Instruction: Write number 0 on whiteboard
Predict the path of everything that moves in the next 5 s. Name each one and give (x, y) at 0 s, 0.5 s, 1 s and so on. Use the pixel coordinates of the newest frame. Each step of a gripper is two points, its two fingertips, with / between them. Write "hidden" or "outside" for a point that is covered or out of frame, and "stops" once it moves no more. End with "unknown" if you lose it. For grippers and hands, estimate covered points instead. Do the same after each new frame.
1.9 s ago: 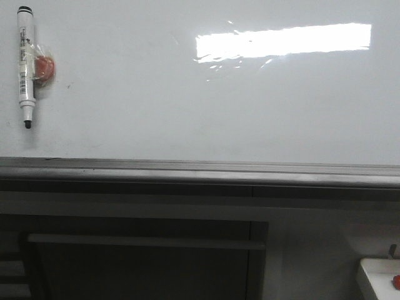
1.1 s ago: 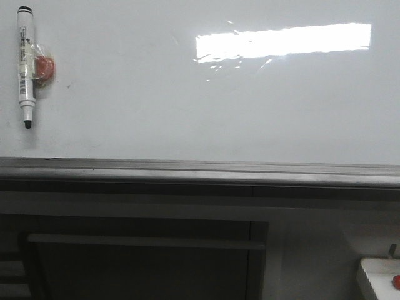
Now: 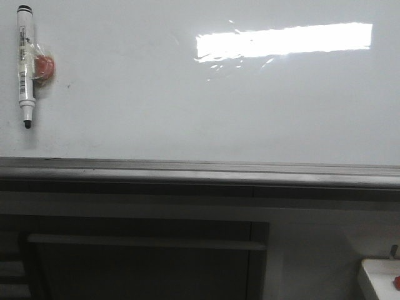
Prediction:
white marker with taped red magnet: (28, 67) (28, 67) (28, 67) (28, 67) (28, 67) (28, 67) (29, 67) (36, 55) (34, 42) (51, 72) (105, 110)
left gripper: outside outside outside (46, 43)/(0, 3) (48, 56)/(4, 16) (53, 80)/(20, 44) (56, 98)/(43, 72) (53, 91)/(48, 74) (37, 90)/(27, 80) (30, 142)/(18, 118) (64, 193)/(48, 150)

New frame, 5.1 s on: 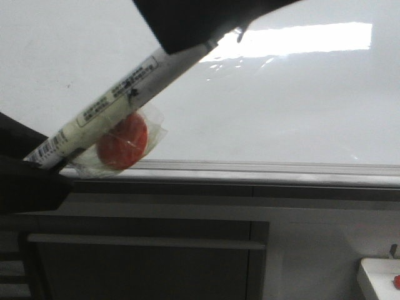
white marker with taped red magnet: (107, 114) (109, 105) (108, 104) (114, 90) (119, 76) (126, 72) (136, 83) (139, 89) (137, 83) (147, 81) (157, 79)
left gripper: (66, 195)/(50, 153) (74, 181)/(57, 139) (72, 180)/(57, 137) outside outside outside outside outside outside outside outside
right gripper: (153, 30)/(172, 28) (119, 70)/(138, 66) (130, 79)/(143, 74) (131, 64)/(143, 61) (132, 49)/(144, 49) (136, 47)/(147, 47) (142, 62)/(153, 62) (142, 73)/(153, 72) (140, 68)/(151, 66) (152, 66)/(163, 65) (164, 64)/(175, 63)

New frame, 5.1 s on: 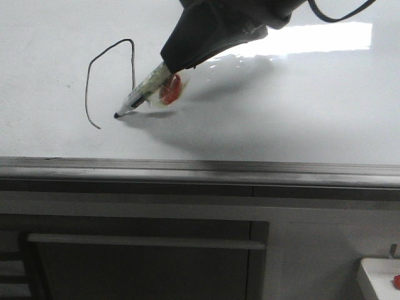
white marker with taped red magnet: (159, 79) (142, 94) (152, 87) (154, 87) (145, 89) (141, 88) (62, 56) (2, 44) (13, 66) (23, 84) (23, 84)
left gripper: outside outside outside (122, 171)/(102, 127) (144, 142)/(121, 105) (141, 136)/(119, 103) (70, 94)/(59, 82) (11, 70)/(3, 64) (27, 91)/(20, 61) (39, 94)/(28, 47) (37, 39)/(3, 3)
right gripper: (167, 63)/(177, 62) (146, 79)/(157, 76) (161, 67)/(172, 64) (169, 60)/(179, 58) (163, 58)/(174, 56) (156, 56)/(168, 52) (175, 7)/(188, 0) stops

